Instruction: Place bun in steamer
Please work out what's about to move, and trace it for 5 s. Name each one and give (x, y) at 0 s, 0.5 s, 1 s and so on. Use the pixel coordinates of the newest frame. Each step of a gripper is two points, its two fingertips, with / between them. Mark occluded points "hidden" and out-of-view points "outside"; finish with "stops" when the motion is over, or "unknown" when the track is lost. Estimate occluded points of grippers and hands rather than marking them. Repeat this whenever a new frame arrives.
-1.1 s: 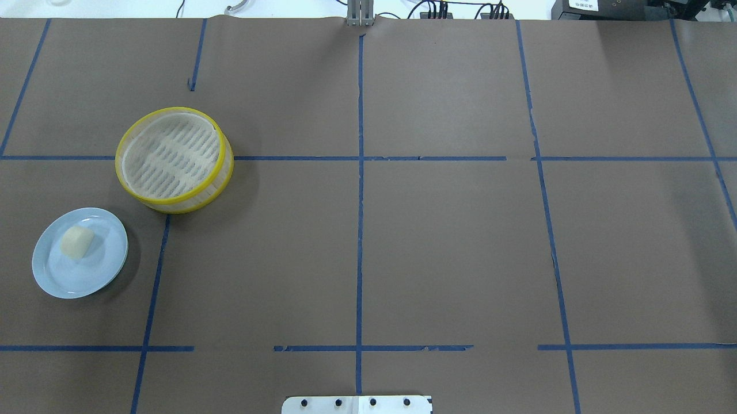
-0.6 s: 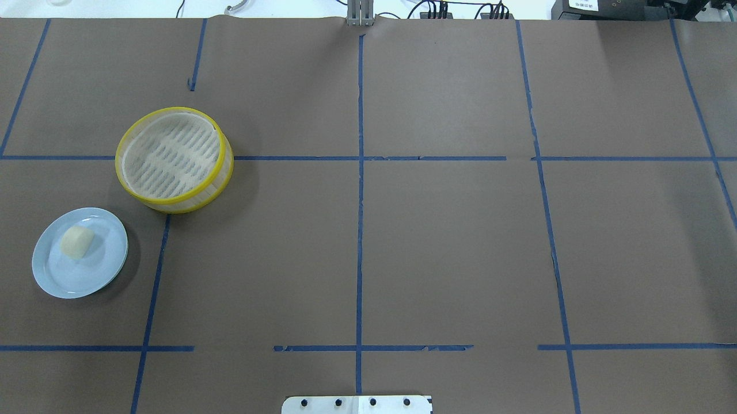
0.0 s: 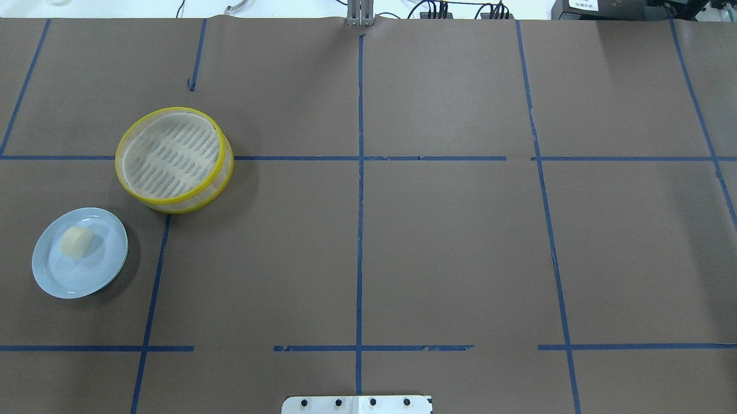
white bun: (77, 241) (77, 241) (77, 241) (77, 241) (77, 241) (77, 241) (77, 242) (77, 244) (79, 240) (105, 199) (137, 149)
robot's left gripper: outside outside outside outside/(37, 186) (40, 223)/(83, 226) (55, 234)/(95, 238) (62, 237)/(96, 241) (72, 239)/(91, 241) (76, 235)/(92, 237) (82, 195)/(96, 196) (132, 141)/(144, 138)

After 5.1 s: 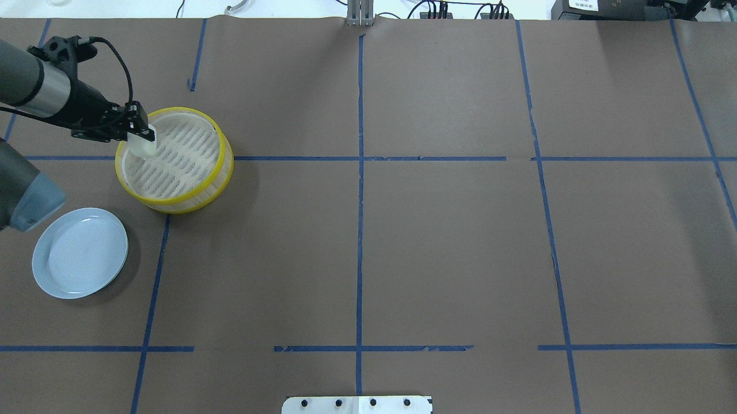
white bun: (142, 141) (167, 168) (174, 170) stops
robot's left gripper: (138, 141)/(150, 137) (162, 165)/(175, 162) (168, 169)/(184, 165) (132, 140)/(172, 131) outside/(12, 82) outside outside outside outside outside outside

